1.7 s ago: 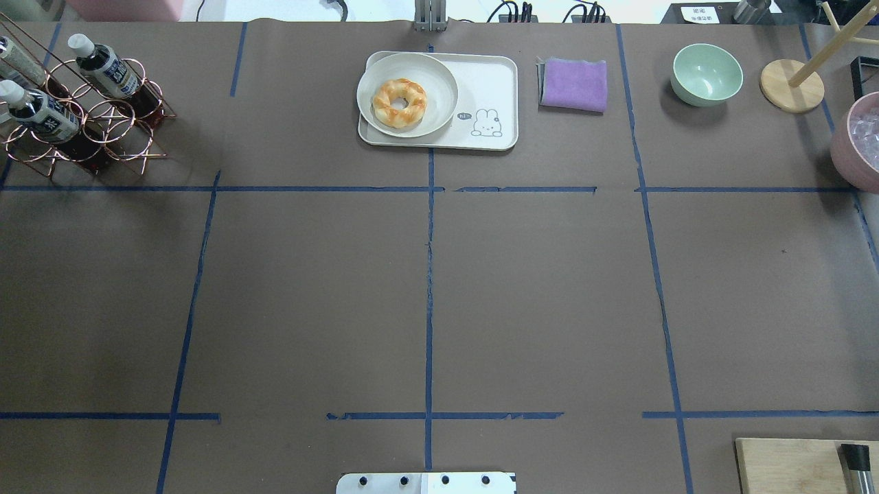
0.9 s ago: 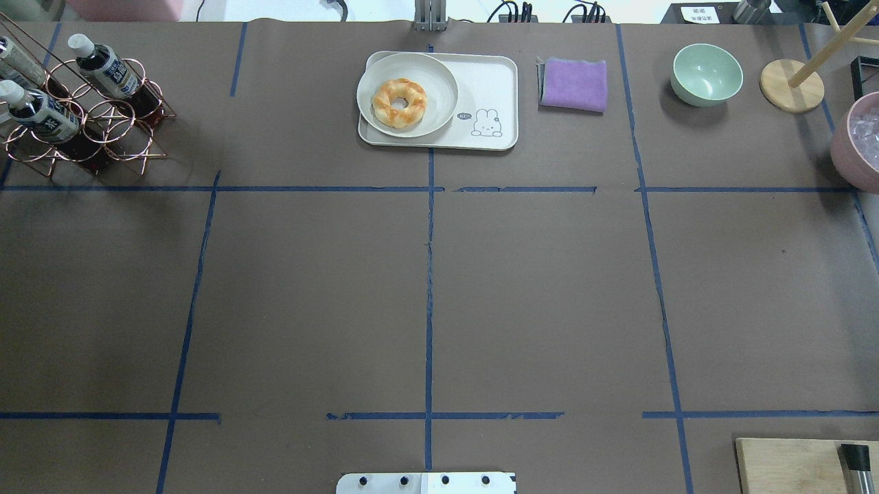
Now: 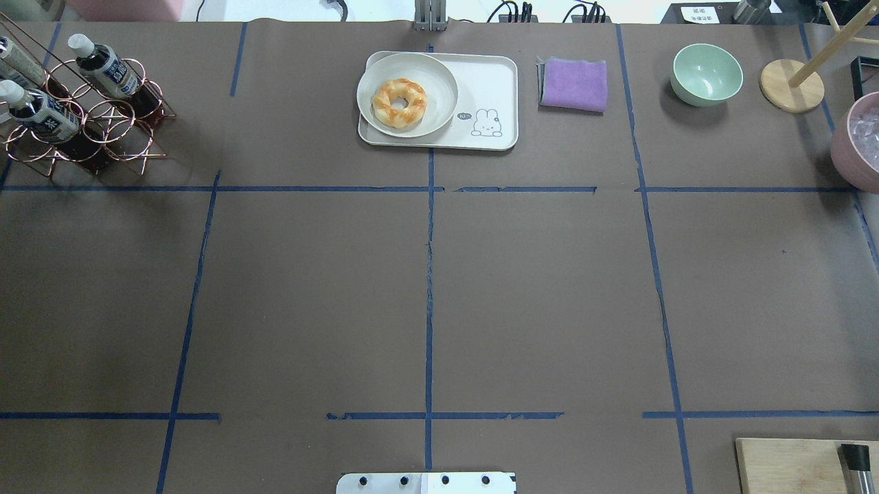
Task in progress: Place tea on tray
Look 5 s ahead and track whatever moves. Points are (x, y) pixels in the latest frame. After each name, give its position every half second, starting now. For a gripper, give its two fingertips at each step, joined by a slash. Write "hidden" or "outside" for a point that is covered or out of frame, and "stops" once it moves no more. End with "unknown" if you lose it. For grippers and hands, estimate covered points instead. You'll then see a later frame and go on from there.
dark tea bottle with white cap: (56, 129) (56, 129) (56, 129) (56, 129) (56, 129) (56, 129) (56, 129) (56, 129) (56, 129) (46, 117) (37, 109)
robot's left gripper: outside outside outside outside outside outside/(8, 90) outside/(33, 92) outside/(32, 89) (7, 85)/(27, 86) outside/(9, 69) outside

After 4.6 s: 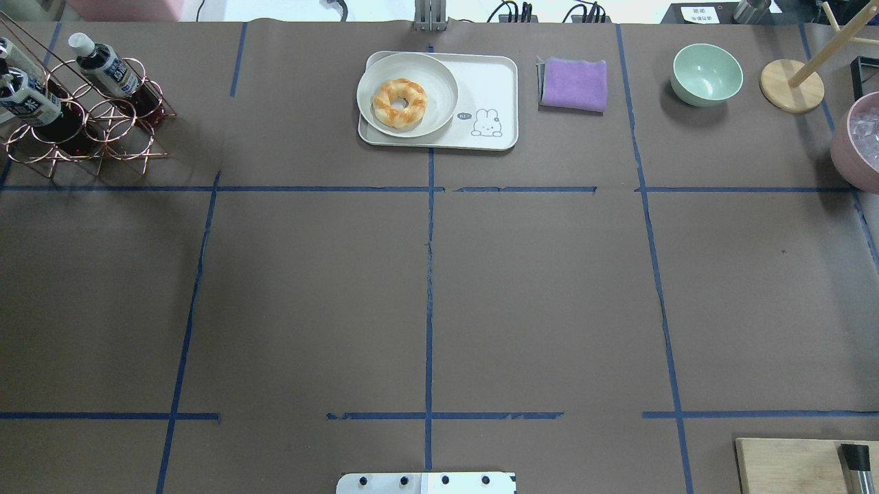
dark tea bottle with white cap: (44, 115) (36, 109) (28, 102) (39, 102) (171, 141) (302, 181) (384, 200) (424, 203) (428, 210) (430, 227) (429, 233)
robot's left gripper: outside/(2, 64) outside outside outside (109, 56)/(135, 55) (284, 132)/(309, 132) (371, 154)/(394, 155) (404, 157)/(426, 158) (405, 162)/(427, 162) (411, 176)/(433, 176) (410, 182)/(431, 183)

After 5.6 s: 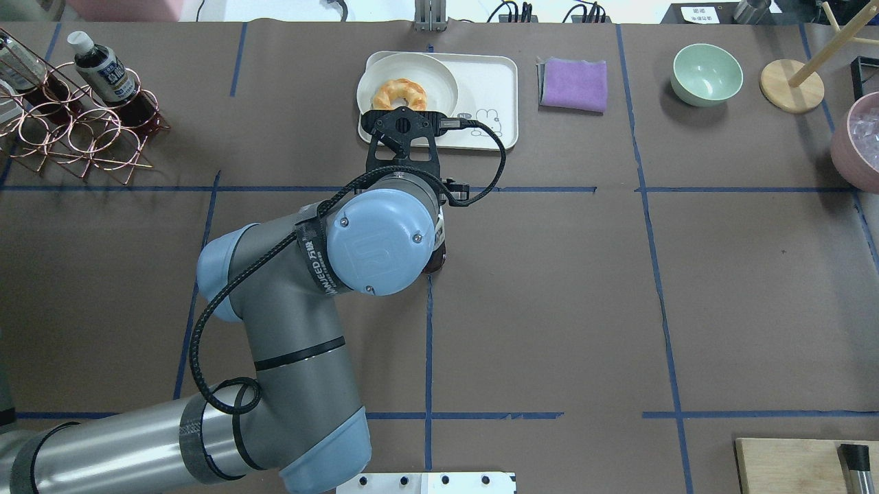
robot's left gripper: (404, 182)/(431, 184) (386, 182)/(446, 184) (349, 181)/(413, 184) (233, 160)/(299, 166) (109, 159)/(176, 172) (33, 184)/(100, 199) (20, 194)/(87, 209) (15, 202)/(82, 216) stops
robot's right gripper: outside outside outside outside (795, 81)/(849, 83) (613, 107)/(673, 118) (470, 161)/(534, 170) (404, 177)/(468, 185) (396, 200)/(452, 204) (395, 203)/(436, 206) (405, 207)/(439, 210)

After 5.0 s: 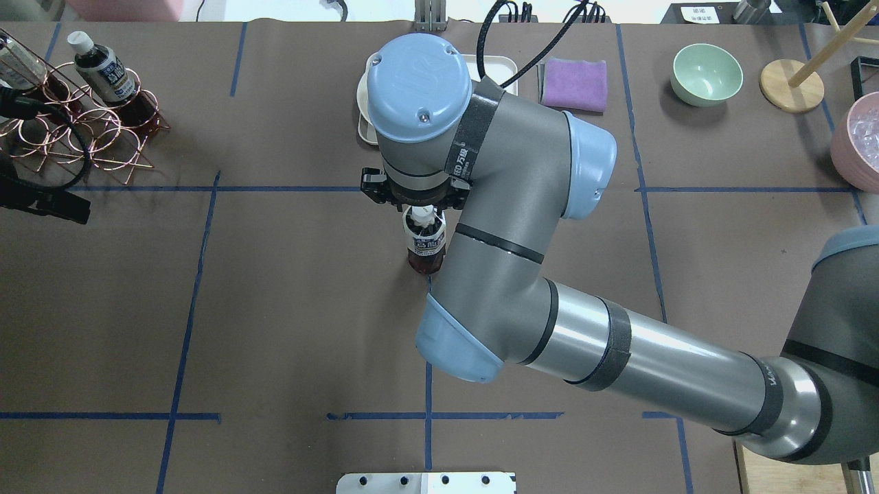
dark tea bottle with white cap: (426, 237) (433, 231) (458, 173) (491, 106) (505, 72) (500, 68) (497, 73) stops
robot's left gripper: (16, 202)/(83, 216) (16, 201)/(83, 216) (16, 201)/(83, 215) (18, 197)/(85, 211) (12, 190)/(80, 205) (8, 187)/(77, 201) (8, 187)/(76, 201) (8, 186)/(77, 200) (8, 186)/(77, 201) outside/(68, 199) outside
robot's right gripper: (405, 207)/(439, 210) (419, 205)/(441, 206) (451, 129)/(474, 131) (490, 55)/(511, 57) (503, 35)/(523, 36) (497, 32)/(516, 33) (496, 38)/(515, 39) (495, 41)/(514, 42) (481, 35)/(528, 39) (494, 18)/(551, 25) (619, 64)/(682, 64)

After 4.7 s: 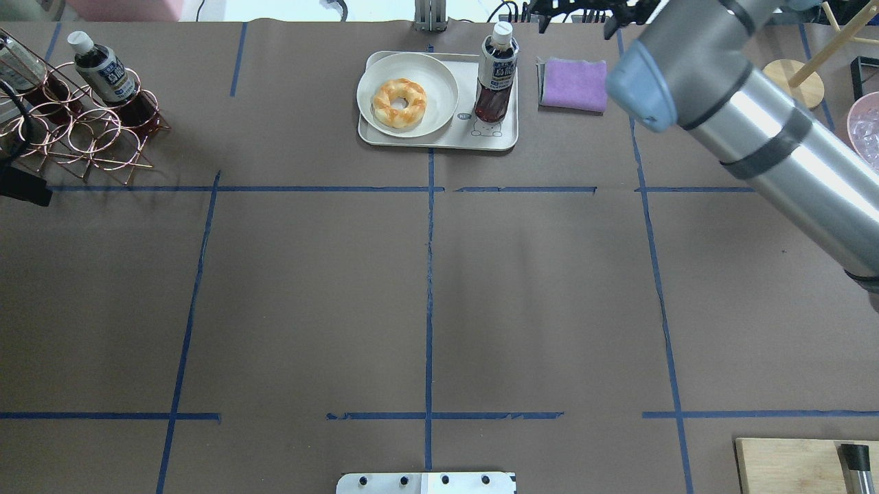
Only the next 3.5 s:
robot's left gripper: outside/(42, 198) outside outside outside outside stops
robot's right gripper: (540, 29)/(599, 35) (678, 99)/(740, 97) (850, 141)/outside outside outside outside outside outside

